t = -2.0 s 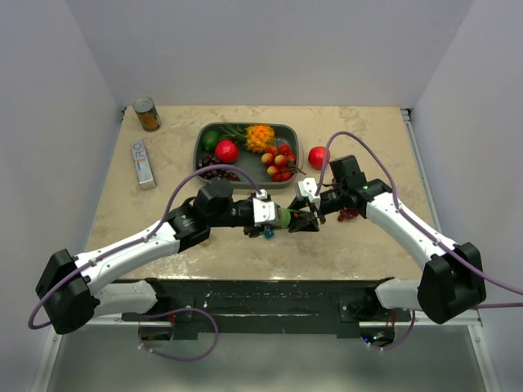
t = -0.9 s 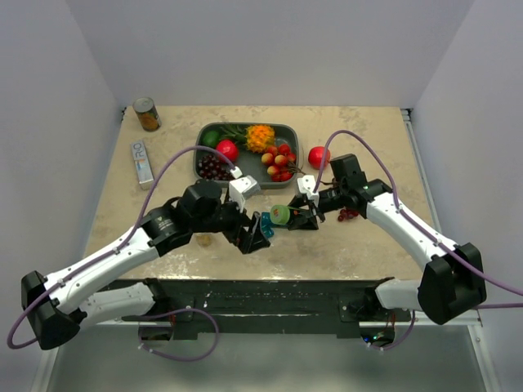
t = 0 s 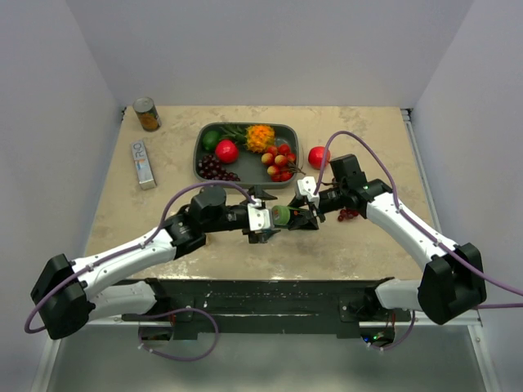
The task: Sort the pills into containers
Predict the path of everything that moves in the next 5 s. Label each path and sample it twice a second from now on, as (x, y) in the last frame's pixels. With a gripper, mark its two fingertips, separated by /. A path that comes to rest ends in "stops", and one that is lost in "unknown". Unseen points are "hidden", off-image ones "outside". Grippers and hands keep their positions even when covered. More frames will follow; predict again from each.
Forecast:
green pill bottle: (293, 216) (294, 216) (292, 213) (291, 211) (294, 205) (297, 200) (304, 182) (316, 154) (313, 155) (300, 196) (291, 220)
green bottle cap: (280, 215) (283, 214) (279, 212) (276, 208) (223, 204) (186, 206) (181, 213) (181, 212) hidden hidden hidden
robot's left gripper: (277, 199)/(281, 229) (281, 204)/(285, 221) (271, 212)/(283, 209) (269, 211)/(278, 201) (202, 185)/(213, 181) (178, 209)/(191, 205) (165, 203)/(190, 197) (169, 179)/(195, 178) (233, 198)/(245, 205) (227, 209)/(243, 216) (197, 187)/(224, 198)
robot's right gripper: (288, 226)/(285, 210) (289, 225)/(285, 210) (285, 223)/(282, 207) (286, 220)/(285, 204) (290, 216)/(290, 201) (292, 210)/(292, 195) (301, 184)/(304, 169) (315, 151)/(318, 134) (304, 172)/(304, 157) (295, 209)/(296, 192) (291, 232)/(290, 217)

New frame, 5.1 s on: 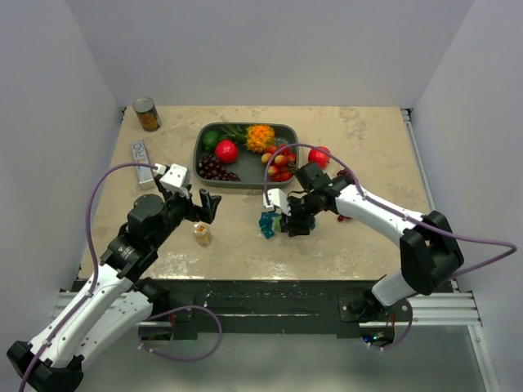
robot's left gripper: (192, 186)/(220, 196) (187, 187)/(216, 196) (186, 187)/(215, 195) (183, 186)/(212, 194) (172, 185)/(203, 189) stops

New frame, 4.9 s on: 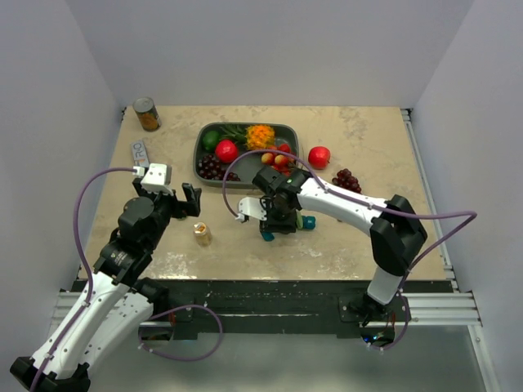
green pill bottle: (289, 220) (294, 201) (301, 199) (305, 198) (305, 198) (306, 198) (306, 204) (307, 208) (306, 210) stops
green bottle cap: (181, 212) hidden hidden hidden hidden (181, 213) (217, 205) (259, 206) (280, 211) (286, 209) (292, 210)
robot's left gripper: (169, 185)/(199, 188) (170, 187)/(200, 189) (168, 209)/(195, 204) (167, 219)/(192, 214) (170, 213)/(191, 210) (173, 212)/(187, 210) (195, 192)/(209, 191) (261, 208)/(269, 210) (276, 208)/(283, 209) (282, 207)/(289, 207) (286, 208)/(295, 207)
robot's right gripper: (287, 230)/(285, 216) (295, 213)/(296, 198) (300, 210)/(302, 195) (299, 210)/(301, 194) (300, 210)/(302, 195) (300, 209)/(302, 194) (301, 214)/(302, 198) (302, 219)/(302, 203) (302, 221)/(302, 205) stops

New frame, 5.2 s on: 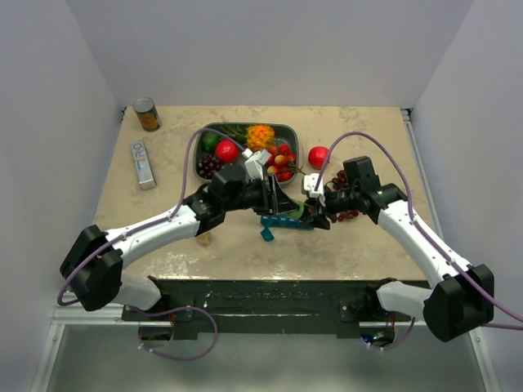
robot's left gripper: (289, 207)/(298, 207) (290, 209)/(300, 213) (293, 210)/(300, 218) (294, 208)/(302, 217) (294, 203)/(302, 213) (293, 201)/(303, 214) (291, 203)/(301, 215) (284, 206)/(294, 218) (274, 211)/(284, 223) (274, 197)/(289, 206) (285, 201)/(302, 208)

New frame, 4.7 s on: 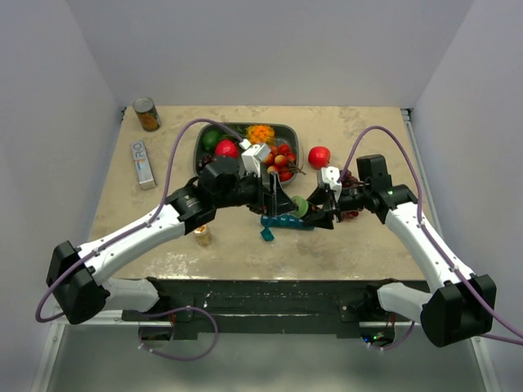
robot's left gripper: (280, 201)/(297, 207) (289, 200)/(305, 205) (295, 203)/(304, 210) (292, 199)/(298, 221) (269, 186)/(283, 205) (285, 208)/(307, 212) (291, 208)/(304, 211) (296, 208)/(298, 224) (269, 188)/(280, 218) (285, 207)/(307, 208) (287, 206)/(306, 205)

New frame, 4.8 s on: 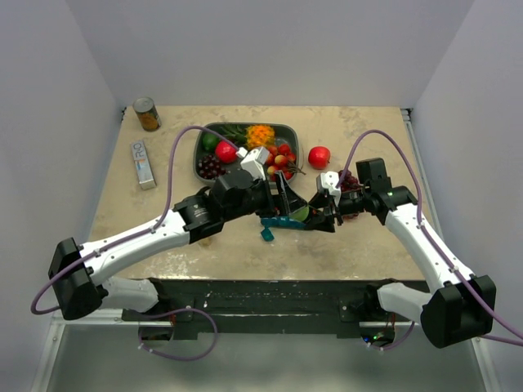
green pill bottle: (310, 215) (310, 215) (310, 217) (310, 215) (310, 215) (310, 215) (310, 216) (304, 222) (268, 213) (206, 187) (180, 205)
green bottle cap: (299, 212) (299, 212) (299, 214) (299, 212) (299, 212) (300, 213) (301, 214) (294, 219) (284, 225) hidden hidden
robot's left gripper: (285, 204)/(306, 203) (294, 207)/(306, 208) (300, 208)/(302, 223) (272, 193)/(283, 220) (288, 205)/(310, 212) (292, 208)/(306, 211) (299, 208)/(306, 222) (298, 206)/(300, 224) (269, 211)/(275, 227) (177, 180)/(193, 180) (167, 197)/(182, 195)
robot's right gripper: (304, 225)/(303, 210) (304, 225)/(303, 210) (304, 230)/(303, 214) (305, 227)/(303, 211) (304, 226)/(303, 210) (304, 226)/(303, 210) (305, 229)/(304, 213) (302, 227)/(299, 210) (308, 232)/(305, 200) (309, 229)/(308, 197) (308, 226)/(308, 195)

